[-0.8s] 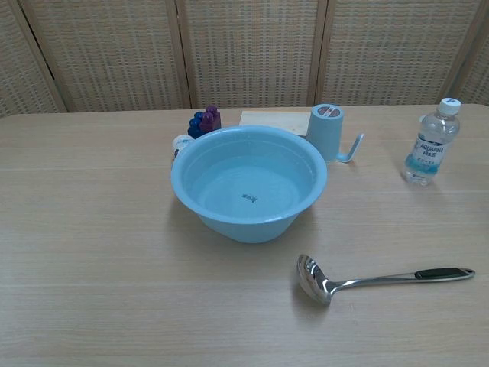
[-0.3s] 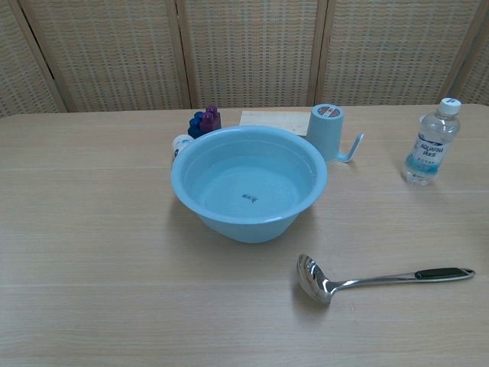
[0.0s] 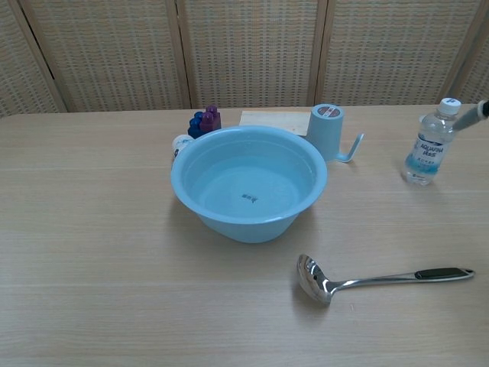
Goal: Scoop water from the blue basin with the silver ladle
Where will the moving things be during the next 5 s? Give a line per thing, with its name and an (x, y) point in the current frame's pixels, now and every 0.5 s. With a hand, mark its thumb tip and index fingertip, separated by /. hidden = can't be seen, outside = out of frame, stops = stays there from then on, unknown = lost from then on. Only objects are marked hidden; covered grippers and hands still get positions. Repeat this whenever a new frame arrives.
silver ladle: (370, 281) (370, 281) (370, 281) (370, 281) (370, 280) (370, 280) (372, 281) (375, 270) (384, 246) (368, 191) (313, 141)
five-fingered robot hand: (487, 164)/(454, 128) (441, 252)/(423, 219) (419, 261)/(413, 245) (424, 276)/(417, 259) (425, 282)/(418, 266) (424, 282)/(419, 269) (426, 283)/(421, 272) (436, 267)/(431, 256) (458, 239)/(451, 226) (445, 181)/(437, 168) (384, 116)/(377, 105)

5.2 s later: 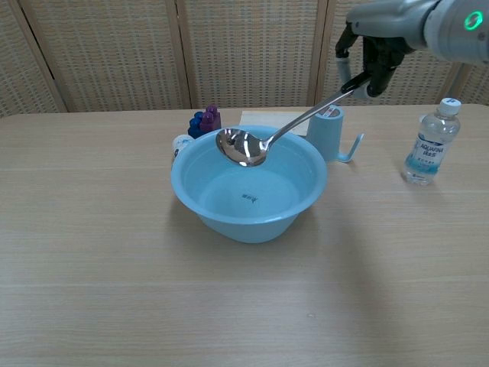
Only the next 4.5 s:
silver ladle: (287, 128) (264, 135) (257, 150) (255, 159) (257, 169) (264, 182) (275, 185) (276, 162) (268, 135) (266, 122)
five-fingered robot hand: (355, 93)/(347, 83) (317, 103)/(312, 94) (306, 117)/(301, 107) (302, 126)/(297, 116) (300, 133)/(294, 124) (307, 147)/(301, 138) (323, 150)/(316, 141) (325, 130)/(319, 121) (322, 106)/(316, 97) (320, 93)/(314, 84)

